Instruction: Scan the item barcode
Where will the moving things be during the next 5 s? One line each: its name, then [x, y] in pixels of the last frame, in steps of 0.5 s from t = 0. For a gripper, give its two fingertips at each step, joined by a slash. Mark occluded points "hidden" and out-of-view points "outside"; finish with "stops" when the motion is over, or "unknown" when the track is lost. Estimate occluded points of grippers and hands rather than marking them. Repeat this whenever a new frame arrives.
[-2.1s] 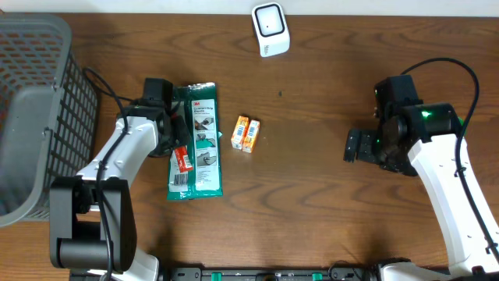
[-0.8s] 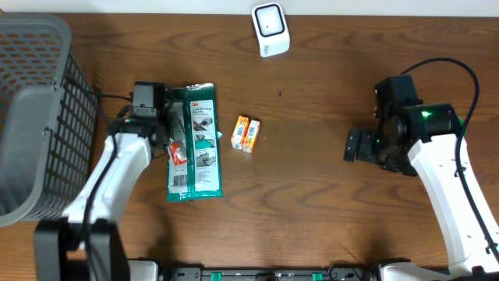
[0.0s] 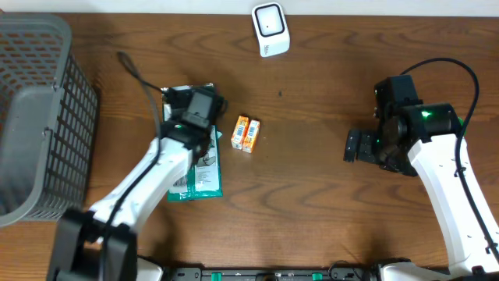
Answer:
robot's left gripper: [176, 127]/[178, 127] [170, 130]/[188, 127] [164, 127]/[180, 123] [173, 131]/[184, 127] [177, 131]/[183, 129] [175, 118]/[178, 117] [154, 121]/[165, 118] [166, 128]/[176, 126] [171, 128]/[180, 125] [175, 128]/[183, 126] [178, 131]/[186, 129]

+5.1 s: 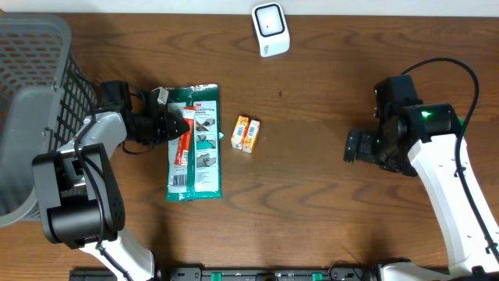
red stick sachet: [185, 136] [188, 139] [191, 140] [176, 127] [160, 88] [163, 73] hidden hidden [265, 21] hidden hidden
robot's left gripper: [181, 131]/[188, 128] [181, 136]/[192, 132] [193, 138]/[194, 137] [177, 126]/[177, 125] [155, 81]/[156, 80] [158, 36]/[159, 36] outside outside outside/[278, 1] [286, 1]/[287, 2] [286, 14]/[286, 15]

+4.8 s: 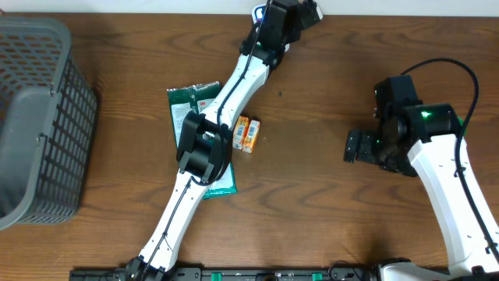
red stick sachet: hidden hidden hidden hidden hidden hidden [326, 96] [357, 143] [361, 159] stops
robot's left gripper: [286, 9]/[287, 10] [289, 26]/[289, 27] [290, 21]/[290, 22] [284, 18]/[285, 19] outside [299, 42]/[301, 43] [331, 88]/[332, 88] [374, 132]/[391, 132] [306, 78]/[326, 70] [174, 65]/[207, 55] [87, 82]/[121, 65]

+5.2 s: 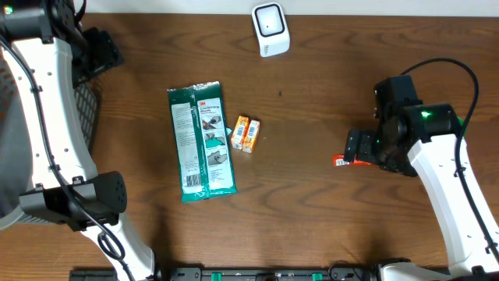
red stick sachet: [361, 159] [361, 159] [361, 159] [361, 159] [361, 159] [386, 164] [419, 173] [430, 177] stops
robot's right gripper: [350, 155]/[392, 166] [350, 155]/[392, 166] [350, 155]/[393, 166] [350, 132]/[372, 139] [330, 149]/[330, 149] [353, 172]/[353, 172] [411, 185]/[411, 185] [384, 155]/[391, 159] [266, 122]/[278, 123] [212, 149]/[227, 144] [241, 134]/[259, 135]

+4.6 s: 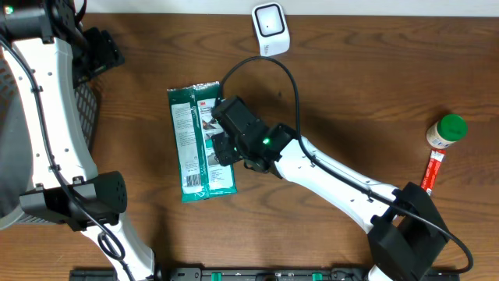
small orange tissue pack: hidden hidden [251, 137] [280, 136] [318, 135] [323, 141] [328, 141] [323, 137] [323, 137] [328, 138] [337, 139]
robot's right gripper: [217, 146]/[232, 141] [243, 135]/[261, 136] [254, 137]/[262, 138] [285, 134]/[286, 134] [334, 131]/[335, 131] [306, 139]/[329, 139] [306, 134]/[330, 135] [327, 131]/[347, 136] [328, 136]/[336, 141] [324, 138]/[330, 140] [341, 145]/[341, 145]

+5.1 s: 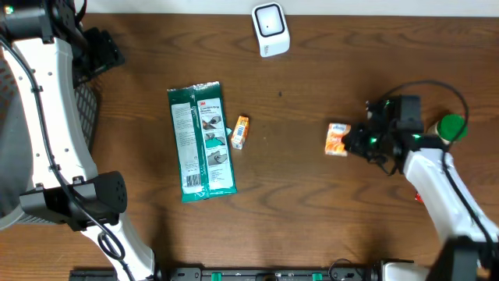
small orange tissue pack: [338, 140] [371, 125] [398, 107] hidden [276, 11] [276, 21] [276, 26] [275, 23] [364, 66] [387, 109] [407, 129]
robot's right gripper: [345, 138]/[345, 138] [383, 135]/[383, 135] [384, 78]/[384, 78] [310, 23]/[310, 23] [280, 11]/[280, 11] [278, 27]/[278, 27] [276, 20]/[276, 20] [278, 27]/[278, 27] [353, 48]/[353, 48] [397, 110]/[397, 110] [380, 123]/[417, 128]

